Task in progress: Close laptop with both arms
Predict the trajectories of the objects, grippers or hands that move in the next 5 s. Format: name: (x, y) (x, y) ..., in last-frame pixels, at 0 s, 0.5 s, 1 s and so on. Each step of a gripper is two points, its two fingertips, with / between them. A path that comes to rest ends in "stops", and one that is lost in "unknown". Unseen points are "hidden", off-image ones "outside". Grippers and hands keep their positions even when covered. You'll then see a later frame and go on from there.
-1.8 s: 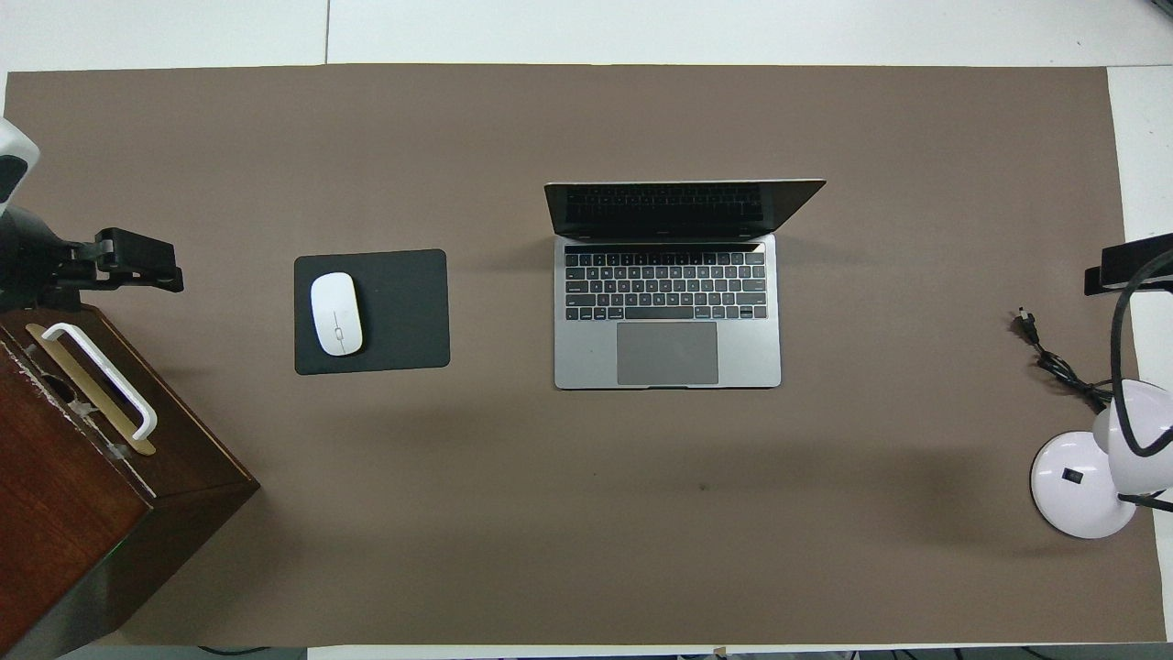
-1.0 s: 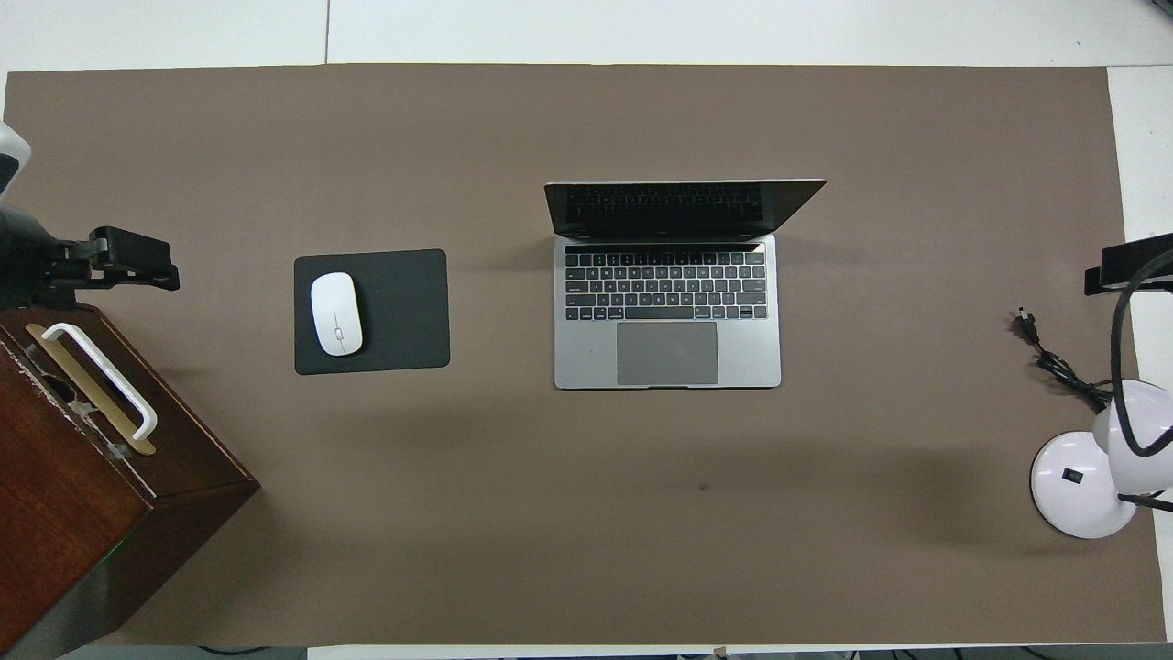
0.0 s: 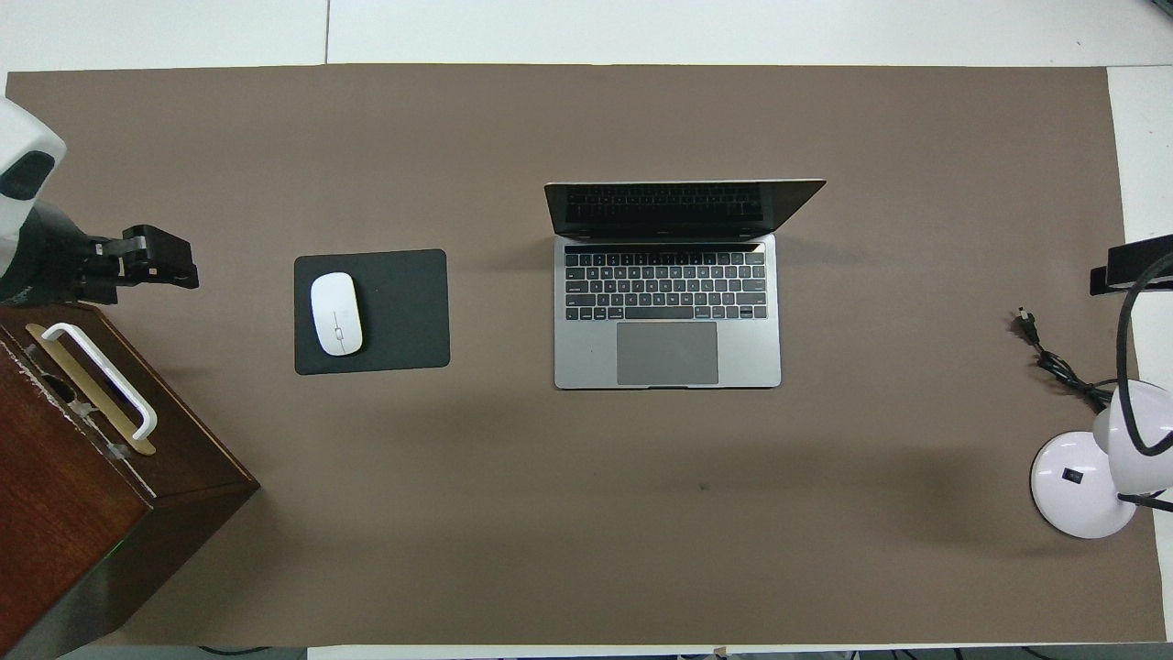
robot's left gripper: (188, 274)/(107, 291) (266, 299)/(249, 311) (344, 304)/(337, 319) (413, 313)/(409, 330) (441, 325)/(441, 326) (489, 320)/(490, 321) (522, 341)/(522, 342) (550, 358)/(551, 359) (567, 357)/(568, 358) stops
robot's right gripper: outside/(1099, 282) outside/(1102, 279) outside/(1094, 239) (1084, 160)/(1068, 159) (990, 102)/(989, 102) (885, 93)/(885, 93) (799, 107)/(798, 107) (751, 131)/(750, 131) (738, 158)/(737, 158) (735, 170)/(734, 170) (732, 173)/(731, 172)

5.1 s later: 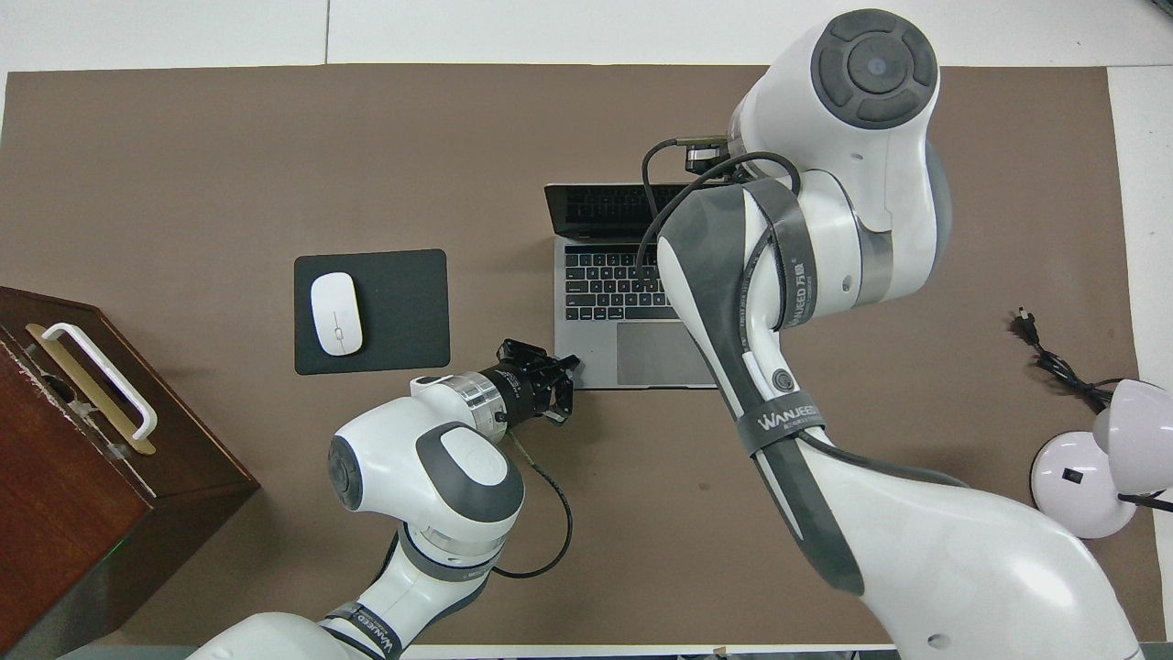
silver laptop: (673, 282) (671, 301) stops
robot's right gripper: (731, 173)/(731, 173) (723, 203)/(722, 203) (708, 247)/(707, 247) (705, 276)/(705, 276) (708, 289)/(707, 289) (709, 300)/(709, 300) (713, 310)/(712, 310) (714, 322)/(713, 322) (713, 326)/(712, 326) stops

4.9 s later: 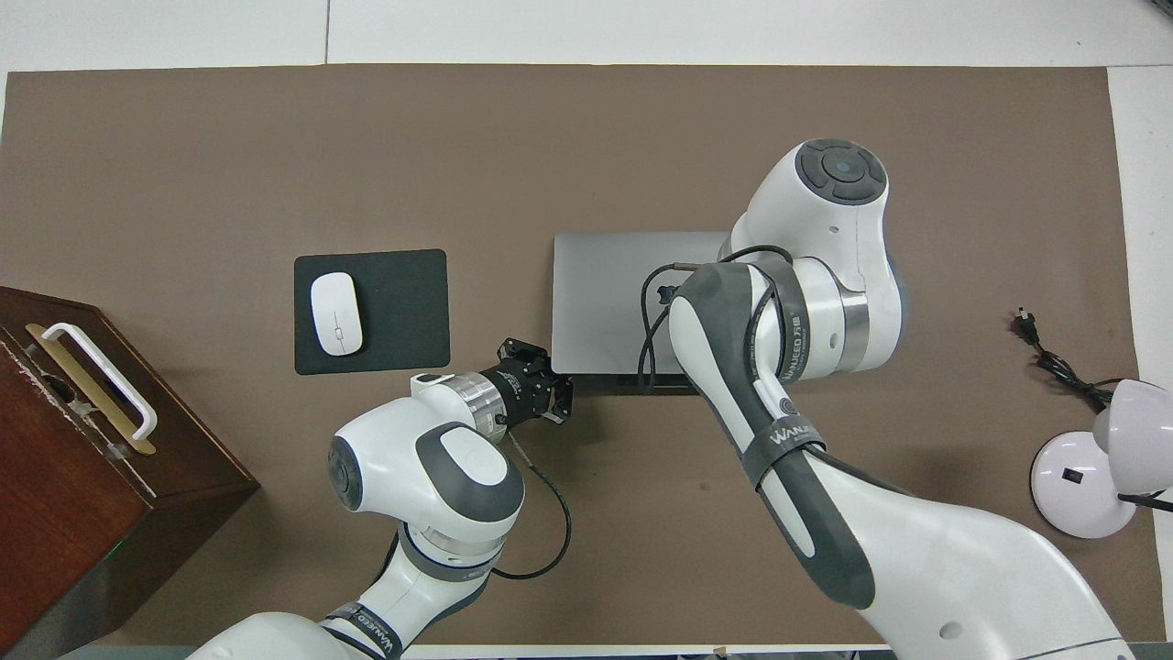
robot's left gripper: (572, 357)/(572, 358) (572, 357)/(572, 358) (572, 357)/(572, 358) (566, 356)/(567, 357) (565, 356)/(566, 357) (565, 356)/(566, 357) (565, 356)/(566, 357) (565, 356)/(566, 357) (565, 356)/(566, 357) (561, 353)/(562, 354) (539, 341)/(539, 341)
robot's right gripper: (709, 330)/(708, 330) (706, 331)/(706, 331) (704, 332)/(703, 332) (703, 333)/(702, 333) (701, 334)/(700, 334) (700, 335)/(699, 335) (701, 335)/(701, 335) (701, 335)/(700, 335) (703, 335)/(703, 335) (728, 323)/(728, 323) (813, 291)/(812, 291)

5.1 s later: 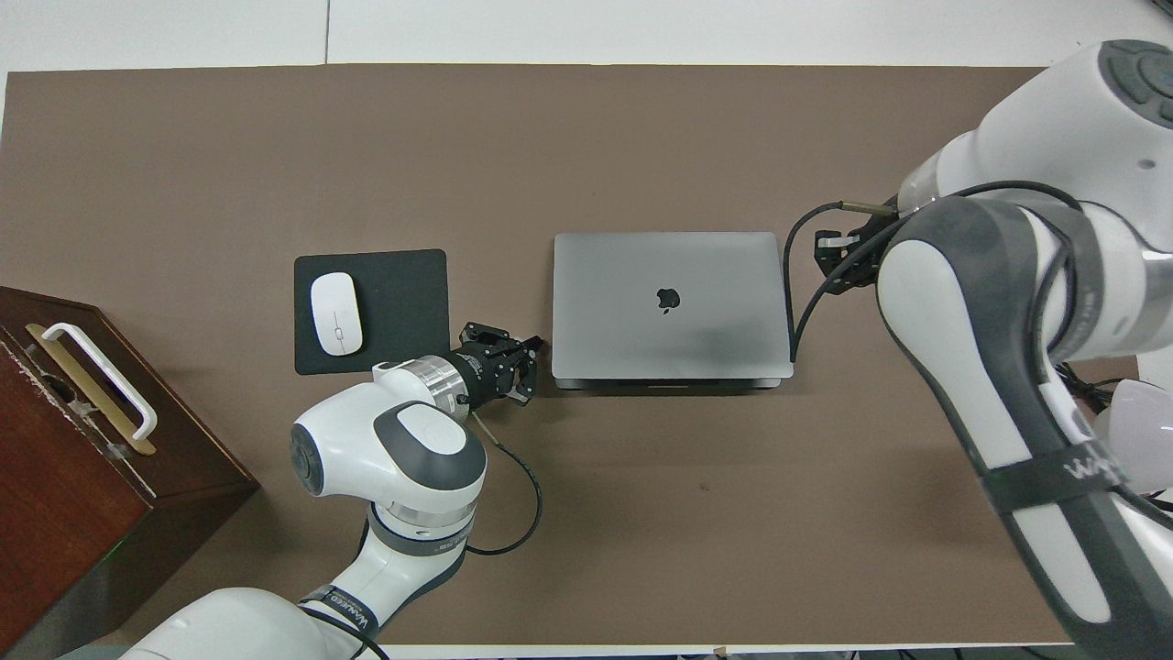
robot's left gripper: (532, 334)/(532, 334) (516, 302)/(516, 303) (471, 254)/(472, 254) (398, 173)/(398, 173) (356, 113)/(357, 113) (269, 69)/(269, 69) (219, 94)/(219, 95) (184, 179)/(183, 180) (176, 261)/(147, 278) (188, 304)/(98, 339) (202, 313)/(113, 345)
robot's right gripper: (839, 283)/(838, 282) (929, 278)/(928, 278) (987, 279)/(986, 279) (1071, 286)/(1058, 286) (1164, 289)/(1065, 287) outside/(1083, 272) outside/(1091, 271) outside/(1111, 258) outside/(1106, 284) outside/(1100, 302) outside/(1097, 305)

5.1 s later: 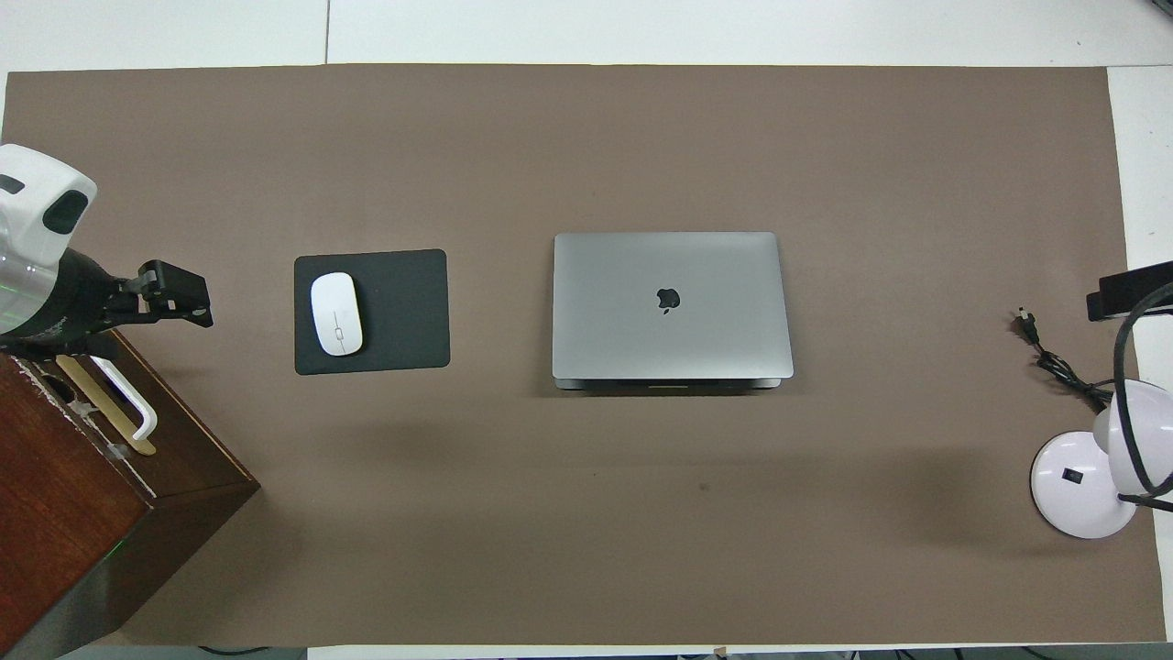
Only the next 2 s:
robot's left gripper: (201, 314)/(112, 346) (182, 312)/(83, 336) (195, 326)/(94, 345) (191, 339)/(90, 358) (172, 330)/(72, 352)

